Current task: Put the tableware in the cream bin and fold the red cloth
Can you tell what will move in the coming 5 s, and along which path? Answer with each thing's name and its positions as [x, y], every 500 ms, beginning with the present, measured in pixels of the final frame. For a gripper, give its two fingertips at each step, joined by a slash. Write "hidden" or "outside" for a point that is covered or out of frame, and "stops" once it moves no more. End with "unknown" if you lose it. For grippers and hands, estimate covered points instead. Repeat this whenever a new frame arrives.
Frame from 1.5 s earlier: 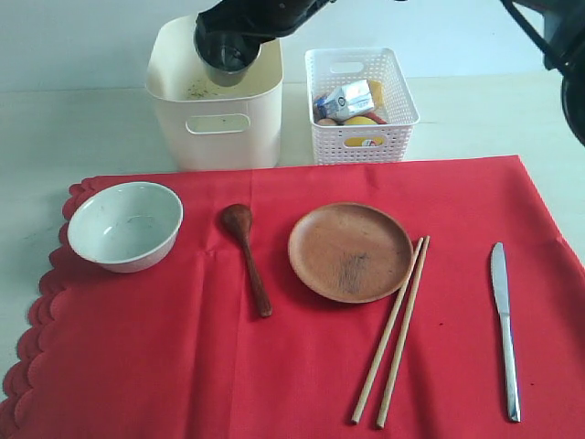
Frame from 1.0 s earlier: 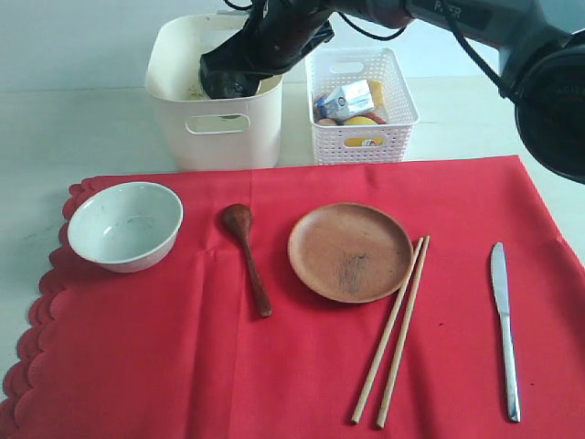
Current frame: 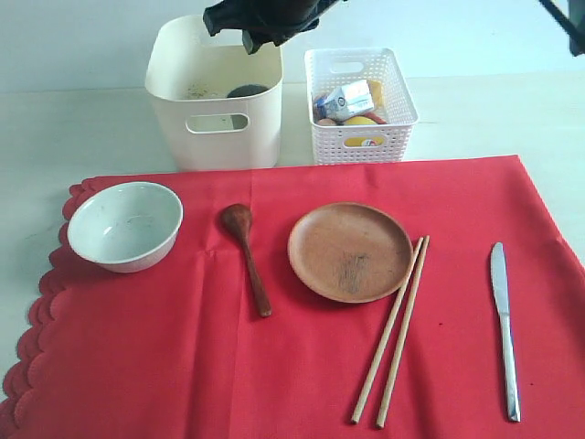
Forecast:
robot's right gripper: [247, 47]/[275, 40] [288, 24]/[320, 13] [326, 10]/outside [381, 42]/[417, 22] [437, 107]/[473, 84] [489, 191]/[528, 169] [524, 274]/[567, 258] [513, 288]/[556, 284] [492, 333]/[531, 329] [491, 337]/[529, 337] [485, 345]/[523, 344]

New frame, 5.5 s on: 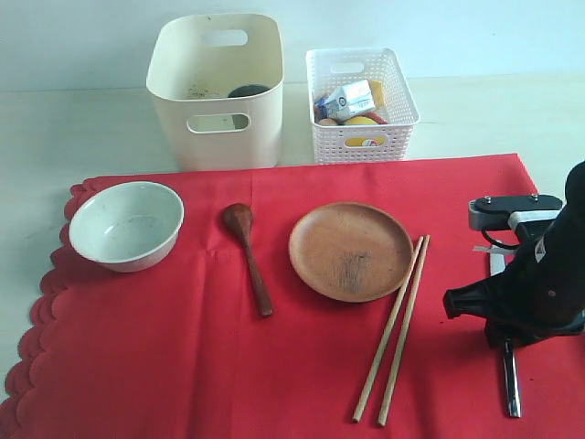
metal table knife: [505, 327] [507, 321] [503, 323] [501, 325] [507, 311] [505, 226] [451, 111] [401, 45] [316, 13] [233, 12] [215, 35]
robot's right gripper: [489, 343]/[522, 342] [502, 340]/[510, 340] [498, 341]/[514, 340] [499, 341]/[512, 340] [501, 328]/[514, 328] [507, 243]/[521, 242] [447, 115]/[459, 114] [384, 0]/outside outside outside [198, 12]/[206, 7]

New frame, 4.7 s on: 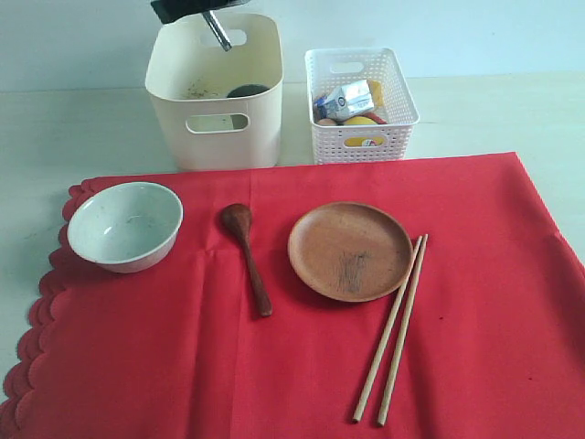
metal table knife: [207, 14] [220, 50] hidden [216, 93] stops
robot's right gripper: outside [208, 25]/[217, 21] [218, 62]/[227, 58] [212, 65]/[239, 53] [190, 30]/[220, 18] outside [195, 40]/[229, 28] [253, 111]/[285, 96] [303, 163]/[332, 142] [349, 229]/[378, 205] [394, 328]/[430, 308]

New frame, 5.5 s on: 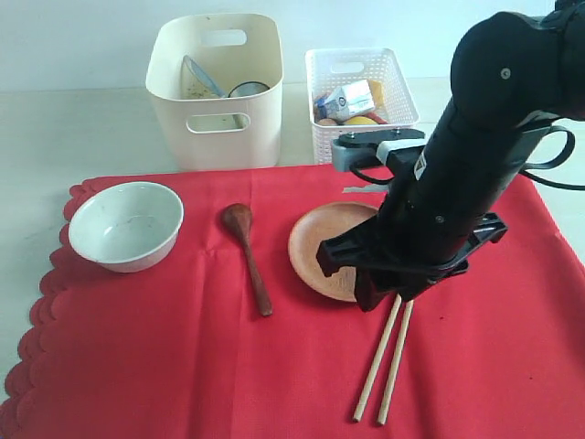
wooden chopstick: [388, 329] [388, 329] [388, 329] [388, 329] [389, 329] [398, 332] [419, 339] [451, 344] [458, 338] stops
wooden chopstick: [404, 329] [404, 329] [404, 329] [404, 329] [403, 328] [407, 331] [426, 339] [464, 343] [494, 339] stops
robot's right gripper: [357, 302]/[399, 292] [375, 324]/[425, 326] [371, 326]/[418, 335] [372, 325]/[417, 334] [377, 328]/[413, 335] [390, 334]/[418, 338] [416, 347]/[434, 348] [453, 349]/[471, 347] [475, 288]/[475, 288] [445, 298]/[514, 287] [437, 330]/[504, 324]

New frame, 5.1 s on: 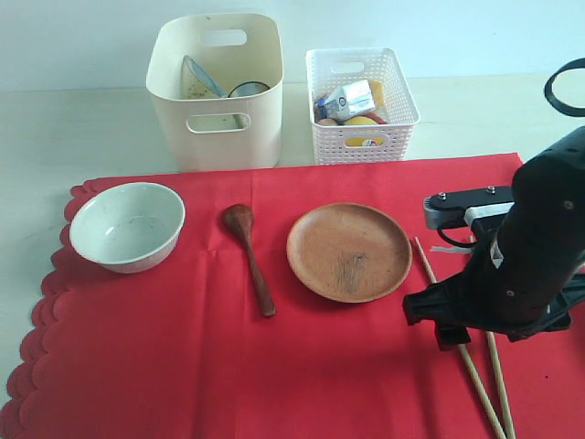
wooden chopstick: [458, 338] [458, 338] [458, 338] [458, 338] [458, 338] [456, 337] [456, 337] [464, 322] [460, 266] [389, 166] [318, 83]
wooden chopstick: [492, 340] [492, 340] [470, 339] [465, 338] [465, 337] [467, 334] [466, 333] [465, 320] [462, 264] [392, 164] [321, 81]
robot's right gripper: [440, 339]/[506, 331] [441, 340]/[502, 333] [442, 337]/[473, 332] [449, 336]/[465, 333] [451, 335]/[466, 332] [478, 304]/[478, 303] [432, 343]/[479, 332] [455, 337]/[462, 335] [461, 277]/[469, 275] [377, 170]/[384, 168] [314, 97]/[320, 95]

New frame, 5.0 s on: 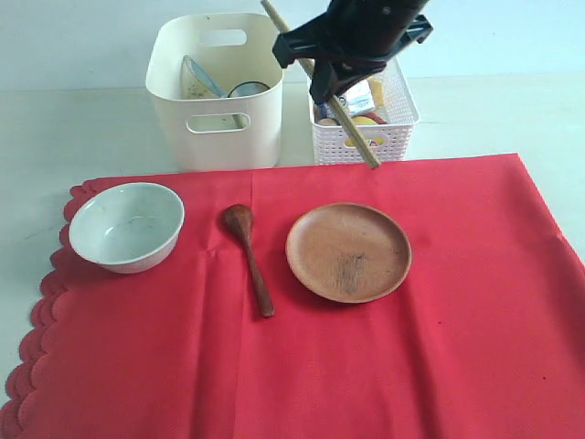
wooden chopstick: [318, 83] [261, 29] [234, 24] [233, 16] [232, 31] [199, 91] [203, 101] stops
wooden chopstick: [321, 81] [264, 28] [238, 23] [236, 16] [235, 29] [192, 50] [230, 73] [235, 74] stops
robot's right gripper: [314, 97]/[320, 95] [253, 39]/[259, 38] [222, 14]/[227, 14] [220, 3]/[225, 2] [220, 21]/[225, 20] [221, 59]/[232, 55] [239, 31]/[252, 27] [280, 38]/[295, 34] [302, 55]/[318, 52] [347, 122]/[363, 116] [399, 204]/[412, 204]

